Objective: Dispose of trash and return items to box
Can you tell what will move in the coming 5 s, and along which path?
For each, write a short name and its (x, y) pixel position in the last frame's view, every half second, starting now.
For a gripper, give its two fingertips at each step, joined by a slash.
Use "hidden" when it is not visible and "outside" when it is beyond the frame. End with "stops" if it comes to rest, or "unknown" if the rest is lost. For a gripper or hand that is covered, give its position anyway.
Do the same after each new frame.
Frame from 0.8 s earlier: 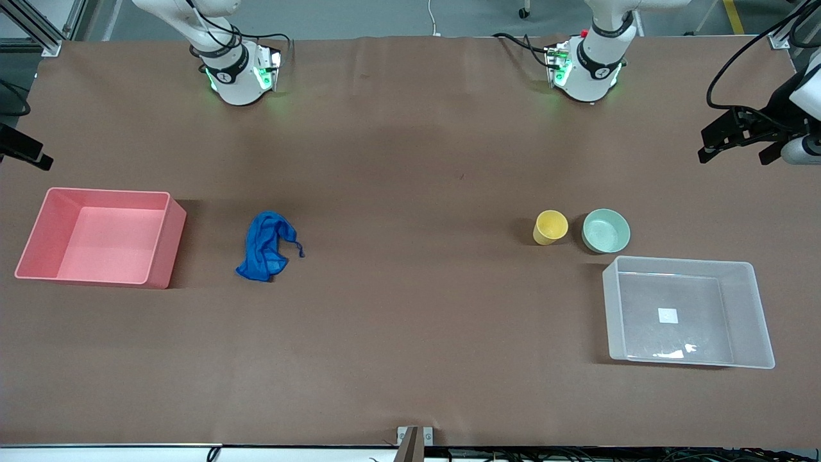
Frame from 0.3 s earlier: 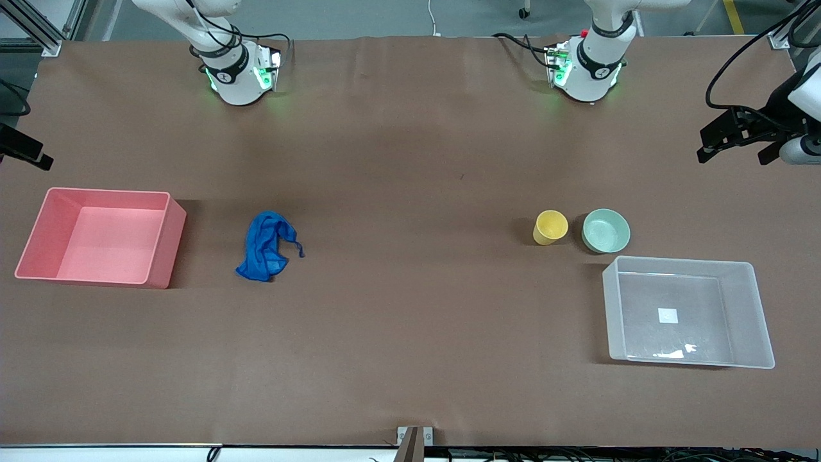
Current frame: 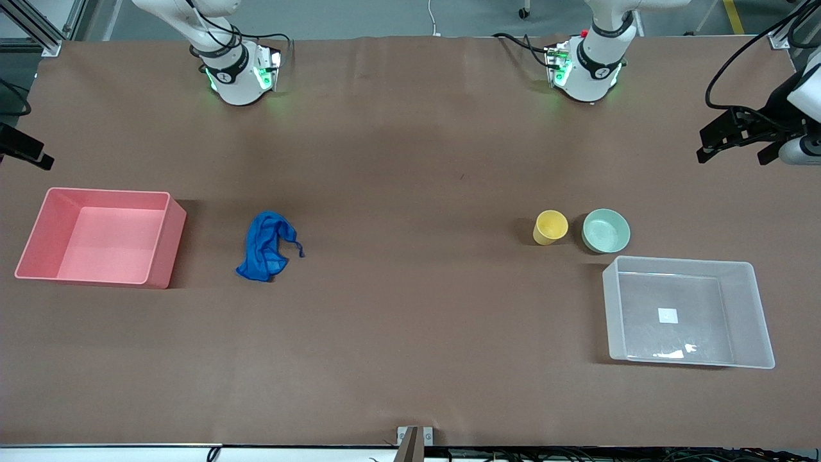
blue cloth: (267, 248) (267, 248) (267, 248) (267, 248) (267, 247) (254, 238) (173, 222) (104, 222) (111, 233) (132, 232) (133, 232)
mint green bowl: (605, 231) (605, 231) (605, 231) (605, 231) (605, 231) (613, 228) (637, 235) (668, 267) (681, 302) (663, 308) (661, 309)
robot's left gripper: (701, 159)/(756, 161) (674, 187)/(723, 187) (645, 214)/(684, 212) (615, 227)/(649, 225) (611, 235)/(631, 234) (630, 238)/(631, 238) (660, 219)/(662, 219) (694, 282)/(696, 282) (700, 303)/(702, 303) (684, 311)/(686, 311) (679, 317)/(701, 319)
robot's right gripper: outside/(50, 164) (97, 183)/(148, 185) (198, 245)/(235, 244) (238, 252)/(269, 252) (250, 250)/(269, 251) (255, 242)/(260, 243) (158, 217)/(165, 218) (66, 227)/(72, 228) (93, 236)/(99, 236) (114, 232)/(133, 231) (48, 230)/(90, 232)

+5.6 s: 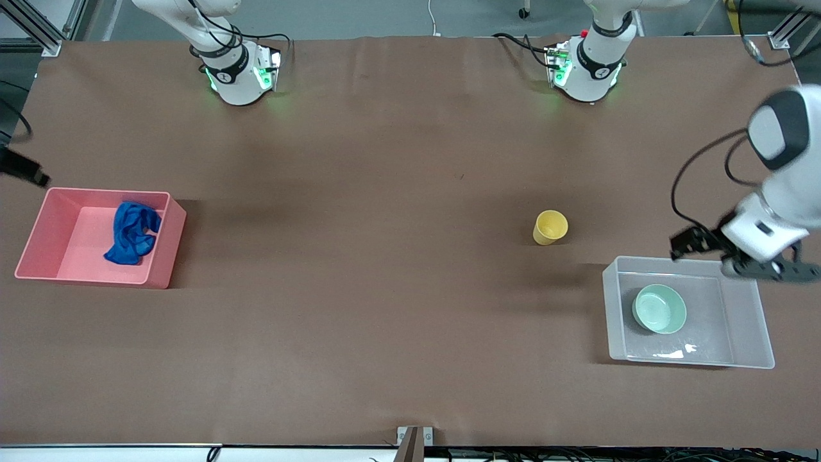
yellow cup: (550, 227) (550, 227) (550, 227) (549, 227) (587, 248) (638, 278) (666, 296) stops
robot's left gripper: (672, 254)/(717, 258) (591, 225)/(630, 228) (558, 225)/(588, 230) (549, 231)/(565, 233) (576, 237)/(577, 237) (651, 279)/(652, 279) (678, 300)/(680, 300) (677, 295)/(679, 295) (672, 299)/(690, 299) (681, 296)/(723, 296) (691, 191)/(743, 193)
robot's right gripper: outside/(44, 180) outside/(42, 157) outside/(48, 161) stops

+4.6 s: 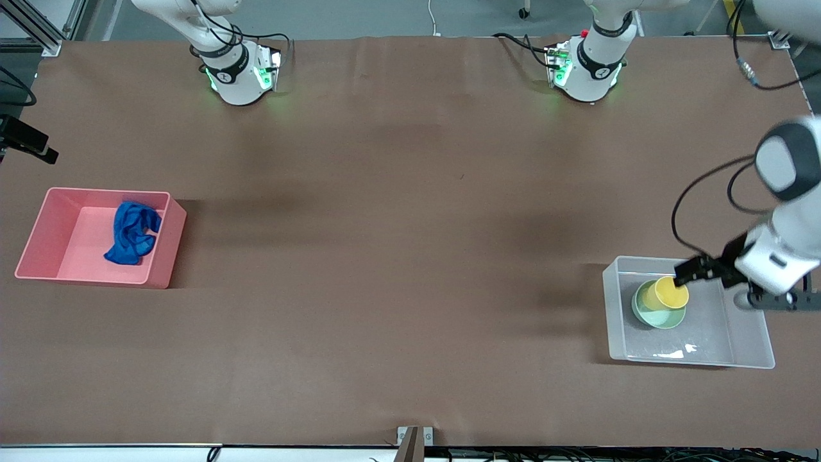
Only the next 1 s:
robot's left gripper: (678, 285)/(722, 286) (699, 174)/(752, 176) (711, 143)/(769, 145)

